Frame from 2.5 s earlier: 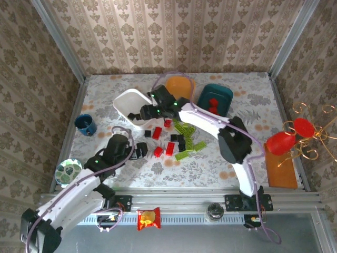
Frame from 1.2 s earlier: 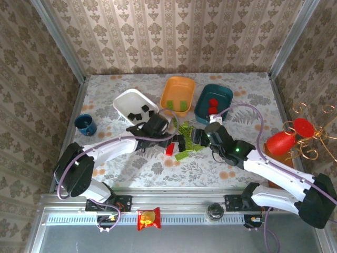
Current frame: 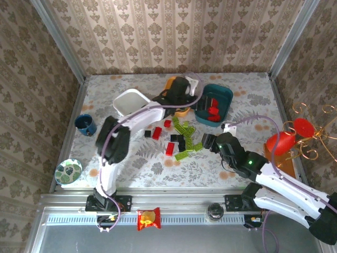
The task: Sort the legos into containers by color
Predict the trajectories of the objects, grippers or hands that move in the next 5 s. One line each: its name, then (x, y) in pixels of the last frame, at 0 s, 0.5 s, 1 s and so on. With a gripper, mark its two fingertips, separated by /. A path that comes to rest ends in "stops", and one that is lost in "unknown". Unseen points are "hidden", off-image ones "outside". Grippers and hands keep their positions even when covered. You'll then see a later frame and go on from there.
black square lego: (174, 138) (174, 138) hidden hidden hidden hidden hidden hidden (143, 115) stops
robot's left gripper: (197, 98)/(210, 101) (166, 111)/(181, 116) (131, 136)/(149, 139) (126, 143)/(145, 144) (124, 142)/(143, 144) (123, 143)/(141, 144) (121, 143)/(140, 143) (122, 144)/(140, 144) (124, 145)/(142, 145) (143, 145)/(157, 146) (161, 150)/(172, 155)
robot's right gripper: (206, 135)/(220, 138) (185, 135)/(199, 135) (167, 139)/(177, 136) (168, 138)/(177, 136) (160, 143)/(169, 139) (161, 142)/(169, 139) (158, 135)/(163, 133) (139, 107)/(144, 106) (136, 106)/(147, 103) (160, 115)/(172, 112) (188, 127)/(201, 127)

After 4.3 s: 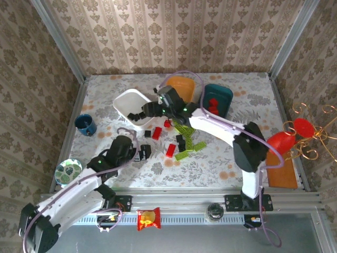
long red lego: (171, 150) (171, 150) (171, 150) (181, 134) (194, 116) (215, 112) (216, 116) stops
robot's left gripper: (131, 147)/(148, 147) (157, 149)/(169, 154) (166, 148)/(175, 152) (168, 147)/(173, 150) (194, 114)/(199, 116) (210, 102)/(218, 105) (183, 89)/(198, 92) (157, 126)/(173, 131) (145, 133)/(162, 138) stops
robot's right gripper: (147, 108)/(159, 105) (182, 127)/(194, 126) (192, 129)/(206, 129) (195, 129)/(209, 129) (217, 128)/(230, 133) (214, 129)/(229, 134) (196, 136)/(210, 137) (182, 146)/(192, 144) (185, 147)/(193, 144) (191, 146)/(199, 144) (192, 139)/(202, 138)

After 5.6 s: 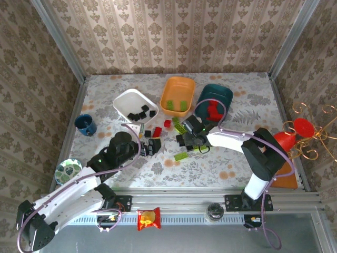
long green lego: (200, 147) (203, 146) (205, 145) (207, 145) (207, 145) (207, 145) (207, 145) (205, 147) (206, 150) (188, 122) (181, 110)
robot's left gripper: (142, 135)/(159, 139) (140, 135)/(157, 139) (133, 134)/(151, 137) (138, 139)/(156, 142) (143, 142)/(160, 146) (145, 142)/(162, 145) (146, 141)/(163, 145) (146, 141)/(162, 145) (145, 141)/(162, 144) (146, 142)/(162, 145) (140, 138)/(158, 141)
robot's right gripper: (189, 140)/(199, 139) (194, 140)/(199, 139) (193, 130)/(198, 130) (173, 93)/(178, 93) (173, 94)/(184, 94) (187, 112)/(201, 113) (204, 140)/(217, 146) (203, 142)/(214, 148) (206, 145)/(211, 148) (187, 113)/(193, 114) (176, 94)/(182, 94)

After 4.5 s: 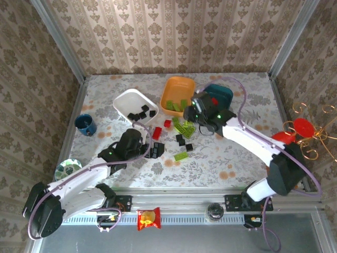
long green lego: (188, 122) (181, 110) (177, 103) (176, 100) (176, 99) (176, 99) (176, 99) hidden hidden hidden (175, 99)
long green lego: (181, 156) (181, 156) (181, 156) (181, 156) (180, 153) (180, 148) (180, 144) (181, 117) (182, 103) hidden (182, 102)
robot's left gripper: (146, 142)/(162, 145) (140, 138)/(157, 141) (135, 131)/(154, 134) (163, 149)/(176, 158) (177, 153)/(186, 163) (178, 154)/(183, 160) (177, 145)/(181, 149) (177, 97)/(183, 98) (176, 98)/(186, 100) (167, 97)/(184, 101) (144, 134)/(161, 136)
robot's right gripper: (187, 113)/(193, 113) (176, 94)/(182, 94) (174, 93)/(187, 94) (192, 109)/(205, 111) (198, 112)/(211, 114) (203, 112)/(216, 115) (205, 115)/(218, 118) (206, 118)/(219, 122) (200, 126)/(213, 129) (184, 144)/(197, 143) (185, 149)/(195, 147)

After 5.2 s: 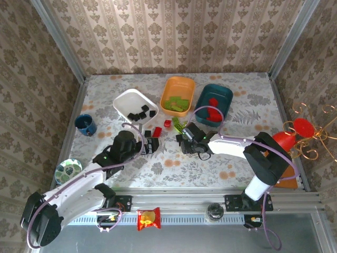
long red lego: (157, 133) (157, 133) (157, 133) (157, 133) (157, 133) hidden hidden hidden hidden (196, 104) (205, 110)
robot's left gripper: (140, 138)/(156, 139) (134, 140)/(151, 140) (129, 142)/(147, 141) (124, 144)/(142, 143) (127, 142)/(145, 141) (154, 132)/(165, 134) (155, 127)/(165, 131) (157, 129)/(164, 132) (163, 130)/(169, 132) (200, 99)/(205, 101) (208, 100)/(218, 104)
robot's right gripper: (185, 147)/(193, 146) (187, 144)/(192, 143) (152, 109)/(156, 108) (137, 106)/(147, 105) (150, 110)/(162, 109) (176, 127)/(188, 126) (191, 126)/(203, 126) (198, 124)/(210, 125) (205, 126)/(218, 128) (214, 128)/(227, 132) (212, 129)/(225, 133)

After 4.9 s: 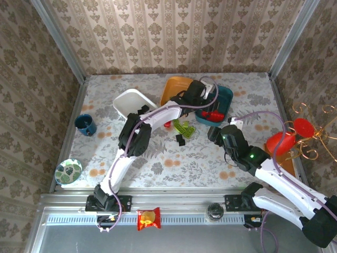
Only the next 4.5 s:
black square lego: (182, 142) (182, 142) hidden hidden hidden hidden hidden hidden (148, 111) (148, 111)
robot's left gripper: (208, 101)/(216, 104) (187, 95)/(202, 98) (157, 121)/(173, 126) (135, 140)/(153, 142) (134, 140)/(152, 142) (126, 141)/(145, 142) (116, 141)/(136, 140) (120, 142)/(139, 141) (134, 136)/(151, 137) (161, 128)/(172, 131)
robot's right gripper: (213, 129)/(226, 133) (203, 131)/(217, 134) (178, 139)/(190, 138) (177, 143)/(187, 142) (180, 142)/(186, 141) (170, 132)/(176, 131) (145, 109)/(150, 108) (141, 105)/(153, 104) (161, 111)/(172, 110) (188, 124)/(201, 124)

